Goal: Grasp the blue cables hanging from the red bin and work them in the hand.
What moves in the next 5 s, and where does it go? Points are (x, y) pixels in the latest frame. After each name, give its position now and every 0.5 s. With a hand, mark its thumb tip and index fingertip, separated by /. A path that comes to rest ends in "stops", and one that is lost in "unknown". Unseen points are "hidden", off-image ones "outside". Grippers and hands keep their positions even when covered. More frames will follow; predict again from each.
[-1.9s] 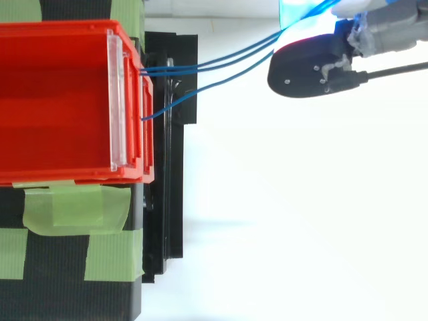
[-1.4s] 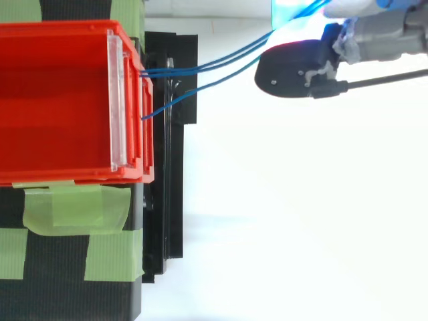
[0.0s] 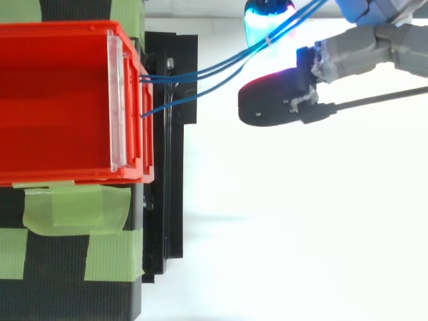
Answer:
blue cable bundle: (232, 64) (232, 64) (216, 57) (209, 52) (207, 50) (205, 46) (204, 45) (223, 62) (245, 84) stops
robot hand with glowing fingertips: (243, 78)/(266, 54) (245, 90)/(270, 60) (227, 60)/(257, 30) (216, 45)/(247, 23) (211, 39)/(242, 19) (210, 32)/(236, 14) (207, 27)/(231, 13) (221, 49)/(241, 44) (231, 87)/(243, 79) stops

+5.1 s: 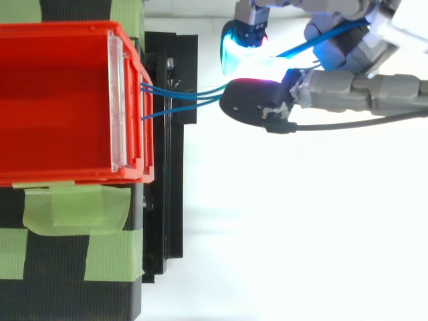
blue cable bundle: (244, 81) (244, 85) (245, 86) (240, 77) (235, 68) (235, 66) (234, 64) (237, 70) (241, 80) (242, 86) (240, 86)
robot hand with glowing fingertips: (229, 84)/(241, 76) (229, 88)/(242, 80) (230, 90)/(245, 82) (224, 80)/(239, 71) (218, 70)/(233, 61) (222, 65)/(223, 58) (227, 61)/(213, 55) (231, 80)/(211, 52) (233, 108)/(218, 58) (232, 125)/(228, 73) (230, 127)/(233, 79)

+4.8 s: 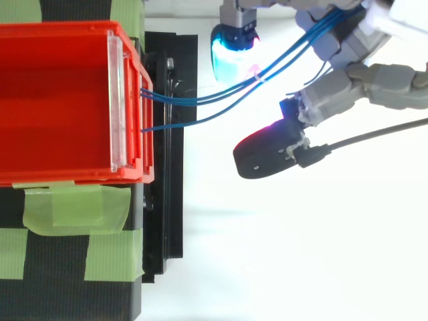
blue cable bundle: (242, 89) (236, 81) (231, 73) (232, 80) (233, 83) (233, 78) (233, 78) (235, 79) (240, 83) (241, 84) (243, 87)
robot hand with glowing fingertips: (232, 135)/(233, 83) (226, 114)/(233, 74) (220, 92)/(233, 66) (219, 106)/(239, 74) (217, 100)/(241, 81) (216, 96)/(233, 68) (220, 106)/(229, 65) (218, 99)/(230, 65) (223, 107)/(231, 68) (224, 107)/(233, 71) (225, 111)/(236, 75)

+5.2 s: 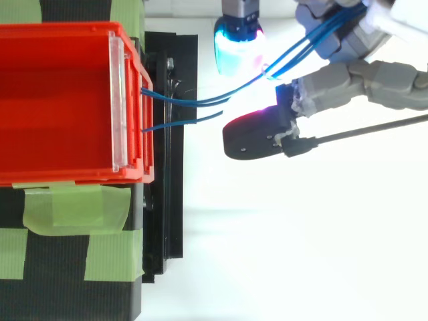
blue cable bundle: (244, 88) (246, 94) (243, 91) (240, 81) (239, 75) (236, 66) (230, 56) (233, 56) (246, 64) (249, 66) (249, 71)
robot hand with glowing fingertips: (226, 113)/(237, 78) (234, 119)/(243, 86) (224, 118)/(234, 84) (218, 102)/(227, 78) (216, 94)/(224, 73) (214, 82)/(218, 67) (210, 64)/(208, 57) (215, 60)/(206, 55) (229, 69)/(218, 62) (242, 71)/(234, 58) (240, 81)/(234, 60)

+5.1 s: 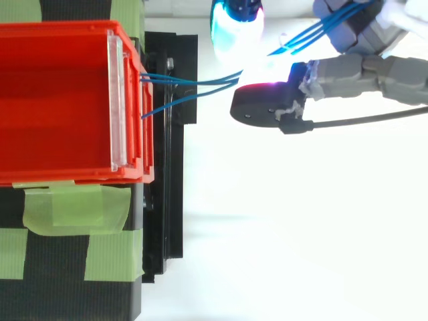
blue cable bundle: (249, 72) (246, 76) (245, 86) (244, 90) (242, 88) (241, 85) (239, 81) (234, 65) (228, 52) (224, 48) (219, 46)
robot hand with glowing fingertips: (239, 84)/(233, 61) (239, 88)/(234, 64) (241, 108)/(247, 79) (239, 118)/(250, 84) (235, 118)/(246, 80) (230, 115)/(241, 74) (225, 112)/(236, 68) (217, 90)/(228, 59) (211, 68)/(221, 49) (207, 62)/(216, 46) (200, 60)/(208, 44)

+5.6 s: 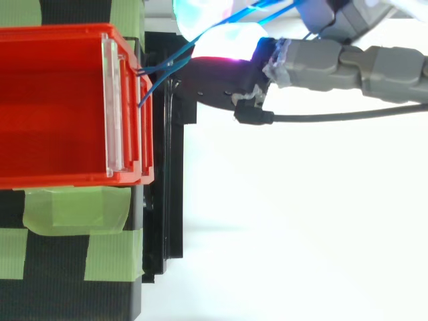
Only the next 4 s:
blue cable bundle: (213, 43) (222, 50) (229, 54) (231, 54) (225, 49) (216, 41) (212, 39) (217, 49) (219, 54)
robot hand with glowing fingertips: (191, 56)/(199, 41) (203, 63)/(208, 50) (211, 67)/(213, 56) (214, 68)/(215, 57) (208, 59)/(208, 51) (203, 41)/(196, 44) (200, 32)/(187, 47) (197, 47)/(183, 62) (197, 54)/(179, 69)

